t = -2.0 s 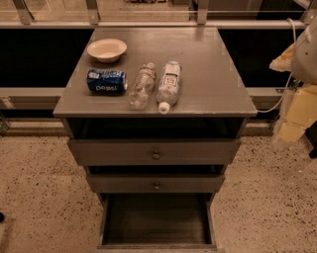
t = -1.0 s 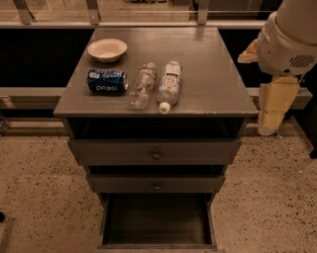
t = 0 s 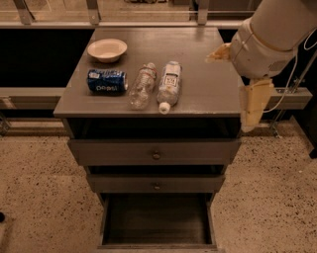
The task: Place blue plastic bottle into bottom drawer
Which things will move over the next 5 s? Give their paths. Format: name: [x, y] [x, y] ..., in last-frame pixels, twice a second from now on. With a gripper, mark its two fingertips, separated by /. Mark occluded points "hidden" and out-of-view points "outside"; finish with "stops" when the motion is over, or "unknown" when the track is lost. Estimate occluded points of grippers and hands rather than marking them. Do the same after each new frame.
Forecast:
plastic bottle with white cap and blue-white label: [169, 86] [169, 86] [169, 86] [169, 86] [169, 86] [169, 86] [169, 86] [171, 86] [177, 88] [182, 89] [186, 86]
robot gripper with yellow fingers: [206, 60]/[246, 130] [189, 59]/[233, 126] [174, 59]/[228, 117] [161, 61]/[225, 104] [149, 66]/[218, 89] [151, 69]/[217, 85] [152, 72]/[214, 83] [155, 75]/[211, 85] [162, 80]/[207, 90] [169, 85]/[203, 94] [174, 83]/[200, 95]

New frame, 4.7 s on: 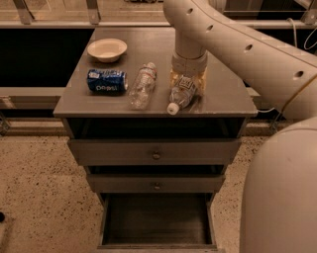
plastic bottle with white cap and blue-white label: [184, 90] [187, 85] [205, 85] [230, 87] [241, 93] [237, 116] [219, 154] [201, 173] [184, 162] [173, 160] [173, 173]
robot gripper with yellow fingers: [171, 86]/[201, 95] [175, 81]/[200, 94] [194, 79]/[215, 97] [221, 78]/[239, 102] [231, 83]/[248, 110] [226, 106]/[242, 133] [212, 142]/[225, 172] [199, 159]/[205, 191] [182, 154]/[180, 178] [171, 154]/[163, 175] [171, 165]/[165, 189]

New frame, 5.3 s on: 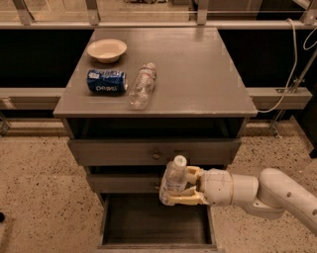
plastic bottle with white cap and blue-white label: [174, 181] [173, 189] [172, 197] [171, 212] [170, 227] [169, 234] [168, 227] [165, 222] stops
robot gripper with yellow fingers: [171, 172]/[167, 199] [171, 180]/[166, 205] [171, 187]/[166, 212] [170, 202]/[165, 226] [170, 218]/[164, 239] [169, 226]/[163, 246] [168, 219]/[161, 237] [165, 213]/[159, 231] [165, 210]/[157, 228] [166, 209]/[156, 226] [166, 207]/[155, 225]

